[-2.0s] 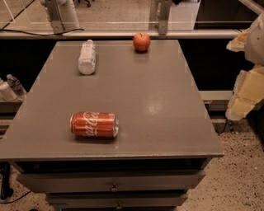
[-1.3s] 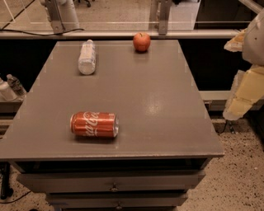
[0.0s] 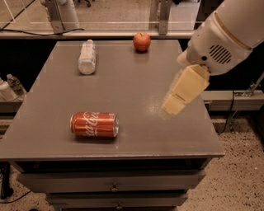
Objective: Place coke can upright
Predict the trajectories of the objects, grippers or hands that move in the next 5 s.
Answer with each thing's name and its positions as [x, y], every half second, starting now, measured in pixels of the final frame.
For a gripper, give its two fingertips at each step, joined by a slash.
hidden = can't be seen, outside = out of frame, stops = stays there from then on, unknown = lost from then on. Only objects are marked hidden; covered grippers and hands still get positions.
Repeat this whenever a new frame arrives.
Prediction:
red coke can: [94, 124] [94, 124] [94, 124] [94, 124] [94, 124] [94, 124] [94, 124] [94, 124] [94, 124] [94, 123] [95, 117]
robot gripper: [164, 116]/[179, 60] [143, 115]/[165, 61] [134, 119]/[152, 65] [131, 126]/[139, 69] [127, 133]/[126, 73] [120, 139]/[117, 80] [110, 142]/[107, 87] [100, 144]/[98, 92] [90, 147]/[90, 97] [83, 145]/[84, 100] [80, 139]/[81, 105]

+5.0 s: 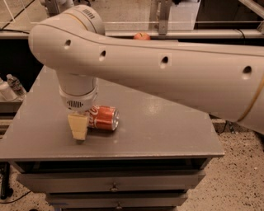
red coke can: [95, 117] [95, 116] [94, 109] [95, 96] [97, 84] [100, 74] [107, 68] [106, 69] [104, 71] [108, 77] [112, 83]
robot gripper: [80, 139]/[81, 105] [79, 131]/[80, 107] [78, 124]/[79, 101] [75, 106]/[78, 86] [76, 90]/[79, 70] [81, 78]/[84, 57] [89, 70]/[92, 47] [87, 71]/[91, 48] [87, 73]/[90, 49] [93, 78]/[96, 56] [99, 84]/[101, 63]

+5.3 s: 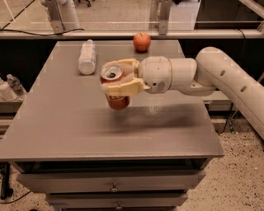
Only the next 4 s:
red coke can: [115, 87] [117, 94] [117, 99] [116, 102] stops
robot gripper: [104, 88]/[104, 67] [106, 95]/[107, 74] [106, 99]/[107, 79] [105, 101]/[106, 81] [102, 102]/[104, 80] [111, 117]/[110, 74] [114, 122]/[113, 73] [132, 118]/[127, 69] [150, 115]/[141, 65]

